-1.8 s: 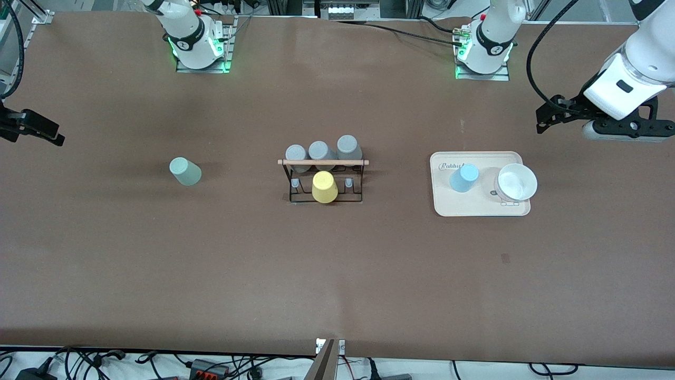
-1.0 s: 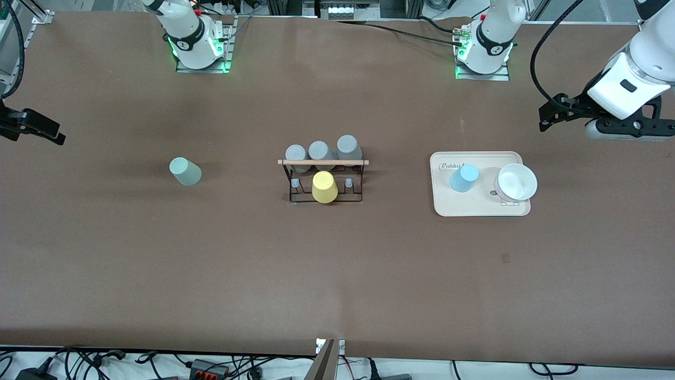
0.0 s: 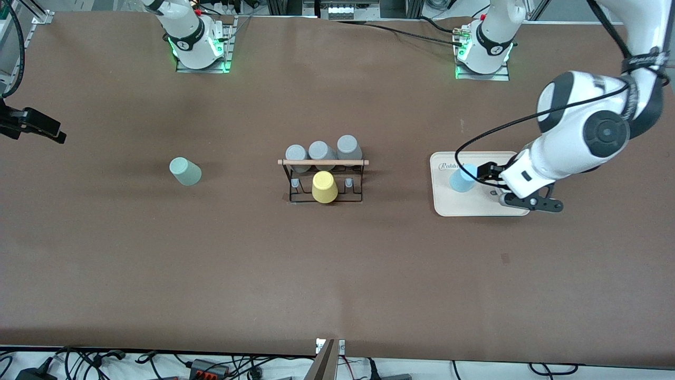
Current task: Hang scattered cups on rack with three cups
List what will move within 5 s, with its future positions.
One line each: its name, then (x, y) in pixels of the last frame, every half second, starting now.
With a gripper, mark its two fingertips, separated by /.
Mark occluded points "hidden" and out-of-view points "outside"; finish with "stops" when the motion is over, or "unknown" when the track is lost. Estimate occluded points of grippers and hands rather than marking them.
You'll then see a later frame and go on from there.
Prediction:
light blue cup: (464, 178) (464, 178) (464, 178) (464, 178) (464, 178) hidden (427, 174) hidden hidden hidden hidden
robot's left gripper: (482, 179)/(515, 184) (469, 183)/(500, 189) (453, 177)/(482, 184) (455, 175)/(483, 183) (456, 175)/(477, 181) (457, 176)/(476, 182) (445, 170)/(468, 177) (373, 165)/(398, 164) (349, 175)/(372, 172) (341, 181)/(363, 178) (341, 182)/(362, 179)
robot's right gripper: (20, 135)/(62, 140) (21, 135)/(62, 140) (21, 135)/(63, 140) (38, 133)/(77, 137) (80, 145)/(115, 146) (130, 166)/(160, 166) (156, 172)/(185, 170) (164, 171)/(192, 169) (167, 169)/(194, 167) stops

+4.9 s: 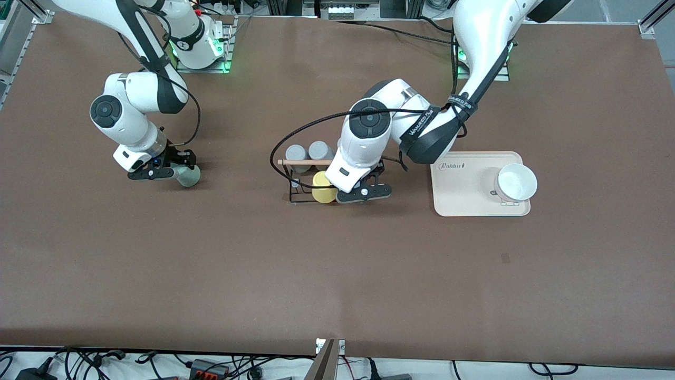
mint green cup: (185, 172) (181, 173) (178, 173) (166, 170) (185, 170) (236, 173) (277, 173) (285, 173) (284, 175) (284, 178) (289, 181)
robot's left gripper: (341, 182)/(362, 179) (340, 188)/(361, 185) (340, 188)/(360, 185) (334, 191)/(365, 186) (395, 172)/(433, 168) (504, 153)/(548, 153) (546, 149)/(590, 154) (544, 136)/(587, 141) (551, 138)/(594, 142) stops
robot's right gripper: (172, 169)/(191, 168) (171, 169)/(189, 168) (164, 169)/(183, 168) (144, 164)/(166, 163) (166, 160)/(189, 162) (229, 157)/(252, 161) (265, 166)/(288, 166) (273, 167)/(296, 167) (273, 169)/(296, 169) (268, 174)/(292, 174) (274, 177)/(297, 177)

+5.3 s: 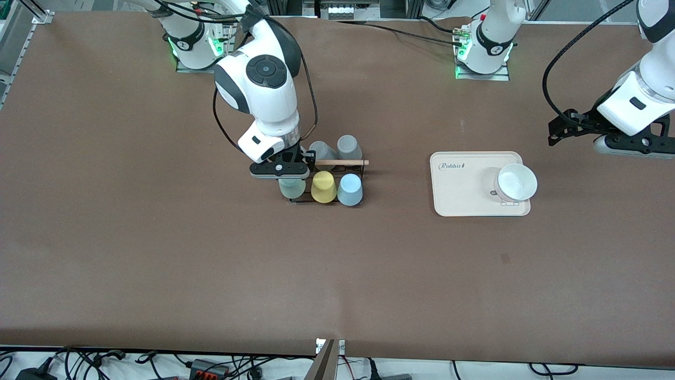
robot's right gripper: (278, 178)/(301, 178) (280, 180)/(302, 180) (282, 182)/(304, 182) (284, 181)/(306, 182) (281, 181)/(309, 181) (278, 181)/(309, 182) (252, 178)/(286, 181) (160, 169)/(196, 175) (31, 145)/(71, 151) (12, 131)/(53, 138) (16, 136)/(58, 142)

